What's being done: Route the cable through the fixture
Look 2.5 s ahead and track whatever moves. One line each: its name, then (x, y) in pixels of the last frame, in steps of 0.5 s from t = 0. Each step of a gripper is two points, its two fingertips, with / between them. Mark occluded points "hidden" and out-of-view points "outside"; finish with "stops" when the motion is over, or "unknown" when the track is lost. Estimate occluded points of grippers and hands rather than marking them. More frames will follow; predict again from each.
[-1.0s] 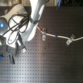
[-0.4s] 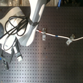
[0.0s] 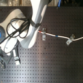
robot gripper: (19, 34)/(22, 34) (21, 34)/(23, 34) (21, 33)/(23, 34) (21, 32)/(22, 33) (20, 31)/(22, 32) (20, 30)/(22, 31)

